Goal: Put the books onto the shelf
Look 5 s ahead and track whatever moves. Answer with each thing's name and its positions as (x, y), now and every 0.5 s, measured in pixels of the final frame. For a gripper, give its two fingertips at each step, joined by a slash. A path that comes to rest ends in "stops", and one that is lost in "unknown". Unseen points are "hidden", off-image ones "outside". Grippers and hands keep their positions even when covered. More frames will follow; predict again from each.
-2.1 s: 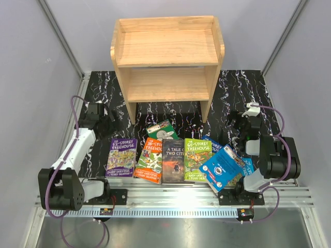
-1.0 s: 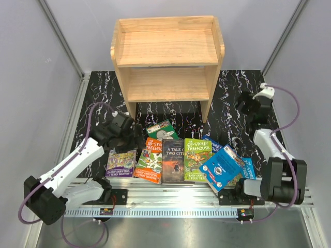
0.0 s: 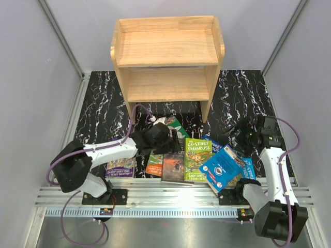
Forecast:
dark A Tale of Two Cities book: (177, 161) (179, 163) (177, 135) (185, 77) (196, 48) (195, 48) (193, 52) (192, 52) (199, 50) (204, 48) (204, 47)
lime green 65-Storey Treehouse book: (198, 160) (204, 162) stops
dark green coin book: (174, 135) (179, 134) stops
bright blue book with round emblem: (222, 168) (229, 169) (232, 169) stops
light blue Treehouse book: (234, 172) (240, 172) stops
robot's left gripper: (166, 153)/(181, 151) (182, 151)/(184, 151) (168, 133)/(170, 133) (175, 57)/(177, 57) (181, 36)/(182, 34) (178, 37)/(185, 23) (148, 35)/(158, 19) (168, 55)/(178, 44) (179, 45)/(188, 35) (180, 41)/(190, 29) (148, 72)/(162, 64)
robot's right gripper: (223, 134)/(234, 148) (224, 139)/(234, 153) (218, 121)/(224, 136) (217, 118)/(221, 132) (215, 123)/(220, 137) (214, 125)/(218, 138) (212, 124)/(217, 137) (212, 123)/(217, 136) (211, 126)/(217, 139) (210, 127)/(217, 140) (208, 128)/(214, 142)

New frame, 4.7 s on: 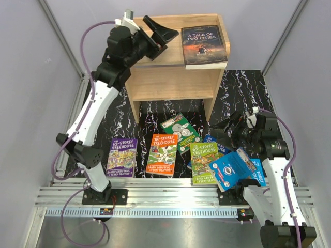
orange 78-Storey Treehouse book: (162, 155) (162, 155) (163, 154) (164, 153) (167, 147) (174, 137) (186, 123) (201, 99) (197, 80) (185, 63) (174, 46)
robot's left gripper: (167, 45)/(177, 32) (140, 122)/(154, 117) (139, 154)/(155, 151) (153, 154)/(165, 150) (153, 157)/(165, 153) (155, 128)/(163, 126) (175, 114)/(179, 114) (196, 103)/(198, 103) (190, 44)/(193, 42) (188, 36)/(196, 25) (164, 31)/(171, 15)
robot's right gripper: (210, 128)/(217, 140) (195, 136)/(204, 148) (170, 152)/(184, 160) (164, 146)/(176, 153) (169, 151)/(172, 152) (174, 130)/(177, 132) (183, 124)/(185, 126) (193, 111)/(196, 115) (236, 111)/(238, 118) (252, 124)/(253, 132) (235, 118)/(240, 127)

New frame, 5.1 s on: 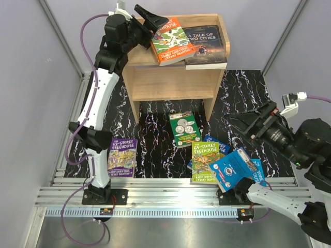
orange 78-Storey Treehouse book: (171, 41) (172, 41) (174, 41) (177, 42) (182, 46) (182, 43) (182, 46) (180, 45) (178, 39) (183, 39) (199, 50)
robot's left gripper: (159, 34)/(167, 20) (179, 35)/(185, 25) (161, 31)/(173, 17) (161, 29)/(163, 27) (174, 31)/(175, 28) (165, 26)/(165, 23) (167, 34)/(167, 31) (164, 29)/(164, 26) (161, 18)/(160, 15) (168, 21)/(167, 18) (165, 46)/(168, 27)
robot's right gripper: (224, 115)/(231, 124) (216, 117)/(225, 126) (211, 115)/(220, 123) (205, 114)/(215, 122) (183, 81)/(198, 89) (192, 80)/(204, 90) (187, 66)/(194, 79) (187, 66)/(191, 79) (184, 67)/(187, 81) (184, 62)/(186, 72) (196, 72)/(197, 75)

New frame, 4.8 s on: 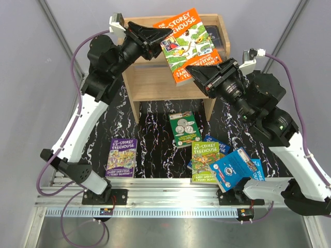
orange 78-Storey Treehouse book: (188, 47) (221, 55) (201, 51) (204, 48) (206, 49) (206, 52) (205, 52) (204, 50) (201, 46) stops
robot's left gripper: (171, 34)/(170, 29) (136, 50)/(145, 35) (122, 73)/(136, 62) (121, 74)/(135, 65) (123, 69)/(137, 60) (126, 69)/(139, 59) (123, 71)/(136, 61) (119, 70)/(133, 60) (117, 71)/(130, 61) (116, 71)/(129, 61) (117, 74)/(130, 64)
robot's right gripper: (188, 67)/(189, 70) (214, 69)/(216, 73) (195, 61)/(197, 66) (206, 30)/(207, 54) (200, 42)/(200, 67) (204, 55)/(205, 67) (201, 64)/(202, 70) (201, 62)/(201, 68) (195, 48)/(197, 64) (201, 47)/(203, 71) (190, 64)/(190, 65)

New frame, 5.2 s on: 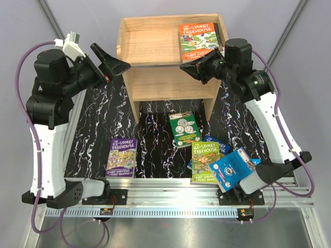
orange 78-Storey Treehouse book: (200, 44) (197, 39) (198, 37) stops
lime green 65-Storey Treehouse book: (206, 163) (206, 163) (206, 163) (206, 163) (206, 163) (206, 163) (206, 163) (206, 160) (204, 143) (196, 115) (186, 98)
bright blue book with round emblem: (233, 169) (233, 169) (233, 169) (233, 169) (233, 169) (233, 169) (234, 169) (234, 168) (240, 166) stops
robot's left gripper: (116, 74)/(129, 64) (115, 75)/(128, 65) (114, 76)/(128, 66) (115, 78)/(129, 68) (134, 109)/(148, 103) (172, 154)/(187, 151) (192, 156)/(206, 153) (200, 150)/(202, 150) (198, 133)/(199, 133) (181, 97)/(181, 96) (175, 84)/(175, 83)
robot's right gripper: (181, 66)/(181, 67) (179, 59)/(179, 60) (181, 59)/(181, 59) (205, 49)/(206, 52) (216, 79)/(226, 92) (205, 145)/(220, 157) (209, 147)/(223, 159) (210, 148)/(223, 159) (206, 126)/(219, 138) (203, 103)/(207, 115) (203, 96)/(201, 107)

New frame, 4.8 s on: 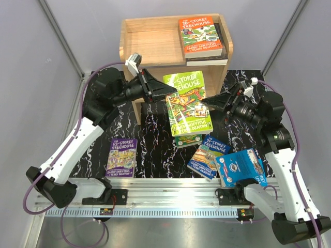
lime green 65-Storey Treehouse book: (188, 103) (183, 91) (172, 75) (156, 55) (150, 43) (147, 45) (149, 45) (153, 49) (158, 51) (164, 48) (167, 43)
robot's left gripper: (175, 90)/(175, 89) (175, 78)/(175, 77) (159, 68)/(164, 62) (122, 82)/(135, 73) (111, 97)/(125, 90) (113, 98)/(127, 90) (126, 92)/(140, 84) (141, 87)/(154, 80) (154, 84)/(166, 77) (168, 72)/(177, 67) (173, 66)/(186, 57)
robot's right gripper: (202, 101)/(204, 112) (199, 97)/(198, 103) (188, 82)/(188, 84) (163, 50)/(165, 53) (157, 39)/(159, 43) (148, 26)/(153, 43) (163, 32)/(171, 49) (155, 32)/(164, 49) (181, 16)/(189, 33) (188, 40)/(198, 55) (198, 47)/(209, 61)

